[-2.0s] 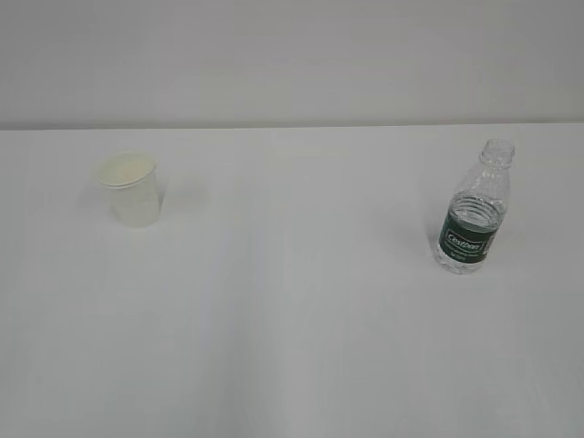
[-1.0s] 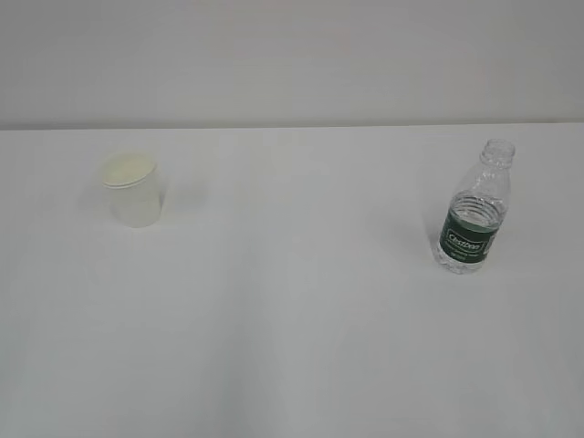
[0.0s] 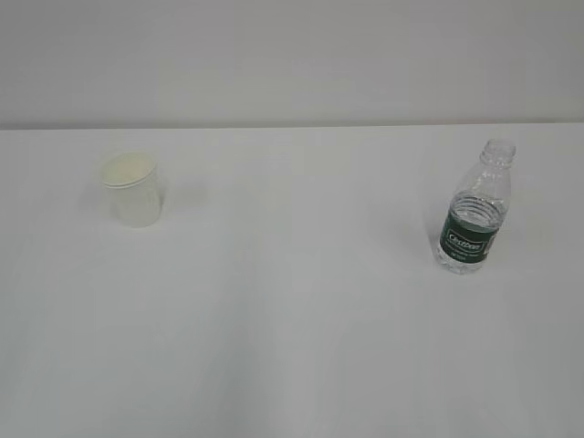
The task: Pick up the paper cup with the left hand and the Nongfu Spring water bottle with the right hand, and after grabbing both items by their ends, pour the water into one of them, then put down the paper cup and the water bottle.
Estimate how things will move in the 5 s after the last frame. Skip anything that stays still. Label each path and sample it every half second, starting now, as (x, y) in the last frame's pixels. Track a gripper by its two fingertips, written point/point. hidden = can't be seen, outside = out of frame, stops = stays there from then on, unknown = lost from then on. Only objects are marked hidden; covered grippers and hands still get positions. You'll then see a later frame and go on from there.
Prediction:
robot's left gripper: outside outside outside outside outside outside outside outside/(43, 211) (37, 258)/(79, 264) (54, 293)/(91, 307) (61, 282)/(96, 297)
robot's right gripper: outside outside outside outside outside outside outside (571, 194)/outside (544, 217)/outside (508, 256)/(551, 247) (514, 304)/(556, 297)

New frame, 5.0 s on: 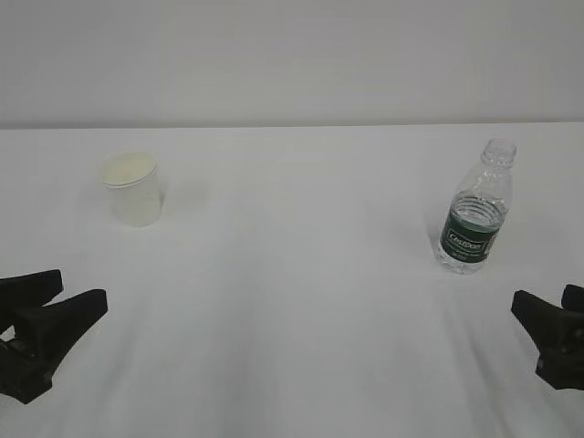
robot's left gripper: (61, 279)/(96, 295) (48, 269)/(85, 278) (66, 306)/(106, 317) (70, 307)/(111, 319) (63, 279)/(113, 291) (65, 288)/(113, 301) (62, 289)/(110, 301) (83, 235)/(130, 246) (88, 225)/(134, 236) stops
robot's right gripper: (516, 303)/(558, 296) (540, 293)/outside (525, 270)/outside (516, 262)/(575, 243) (505, 269)/(562, 251) (483, 264)/(536, 248) (465, 261)/(515, 249) (452, 258)/(500, 246) (443, 251)/(489, 240) (441, 236)/(487, 227) (436, 234)/(480, 225)

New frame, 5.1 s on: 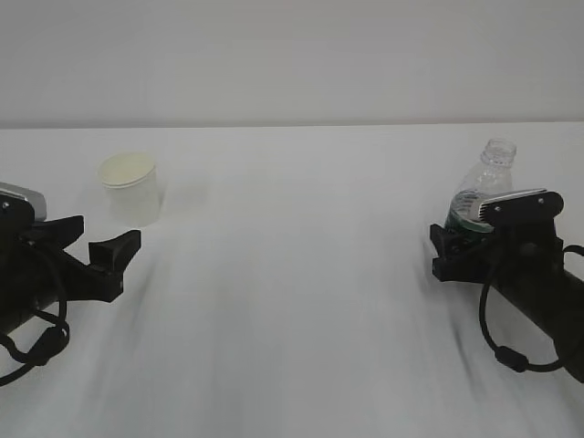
clear water bottle with green label: (475, 210) (475, 208) (474, 206) (472, 203) (475, 196) (484, 182) (485, 181) (484, 181) (481, 181) stops
robot's left gripper: (88, 226)/(134, 238) (88, 228)/(134, 240) (88, 228)/(134, 240) (88, 228)/(135, 240) (88, 241)/(134, 252) (103, 253)/(147, 262) (116, 239)/(159, 246) (89, 225)/(132, 231) (100, 203)/(140, 210) (111, 198)/(149, 205) (121, 194)/(158, 201)
robot's right gripper: (435, 235)/(479, 225) (432, 228)/(476, 219) (433, 228)/(470, 220) (433, 228)/(466, 220) (436, 220)/(470, 212) (444, 203)/(479, 195) (444, 204)/(479, 195) (444, 204)/(479, 195) (440, 206)/(474, 196) stops

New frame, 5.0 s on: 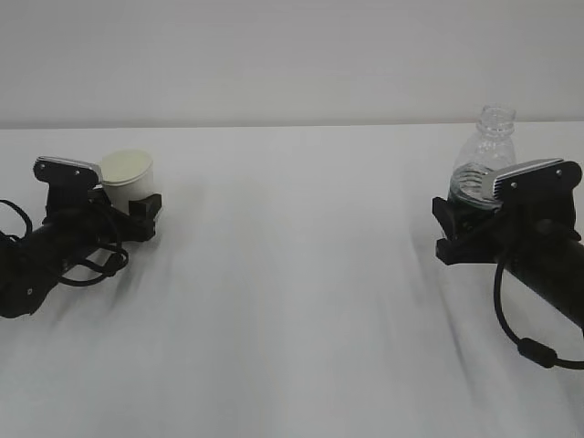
white paper cup: (130, 187) (128, 184) (132, 181) (136, 179) (172, 191) (209, 204) (272, 228) (298, 218) (305, 203) (309, 203) (330, 218)
clear water bottle with green label: (478, 182) (477, 183) (476, 183) (474, 183) (470, 176) (465, 170) (452, 176) (437, 168) (419, 151) (402, 144) (400, 147)
robot's left gripper: (121, 194)/(158, 201) (125, 191)/(157, 197) (141, 191)/(169, 197) (141, 187)/(169, 197) (174, 205)/(197, 220) (224, 212)/(242, 234) (295, 247)/(313, 276) (310, 221)/(329, 250) (318, 203)/(336, 233) (320, 208)/(338, 239) (343, 225)/(360, 259)
robot's right gripper: (437, 206)/(471, 196) (437, 207)/(471, 196) (437, 207)/(471, 196) (434, 208)/(468, 196) (431, 193)/(465, 180) (421, 202)/(454, 186) (407, 216)/(437, 196) (397, 202)/(425, 180) (384, 182)/(409, 155) (375, 180)/(395, 149) (377, 182)/(394, 146)

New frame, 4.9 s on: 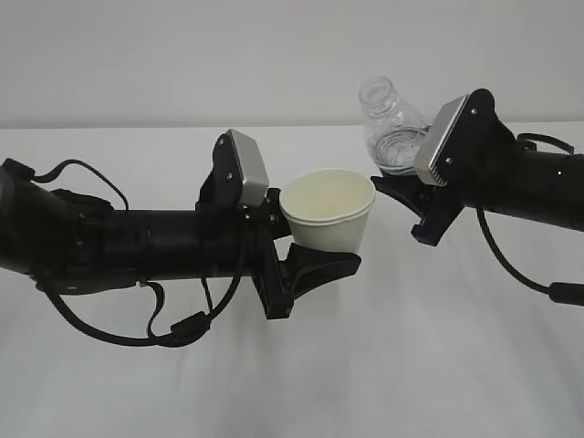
white paper cup: (328, 220) (336, 212) (338, 220) (340, 232) (341, 238) (342, 239) (344, 252) stops
clear water bottle with green label: (401, 146) (399, 152) stops
robot's left gripper: (338, 225)/(355, 260) (350, 215)/(367, 250) (344, 228)/(362, 260) (348, 239)/(365, 273) (350, 244)/(365, 279) (352, 244)/(367, 278) (356, 263)/(367, 302) (351, 259)/(362, 297) stops
robot's right gripper: (376, 181)/(394, 147) (378, 183)/(392, 145) (378, 179)/(389, 140) (380, 175)/(391, 134) (379, 169)/(386, 127) (378, 165)/(384, 123) (379, 165)/(383, 123) (376, 155)/(380, 114) (379, 151)/(383, 110) (383, 146)/(386, 106) (384, 145)/(386, 105)

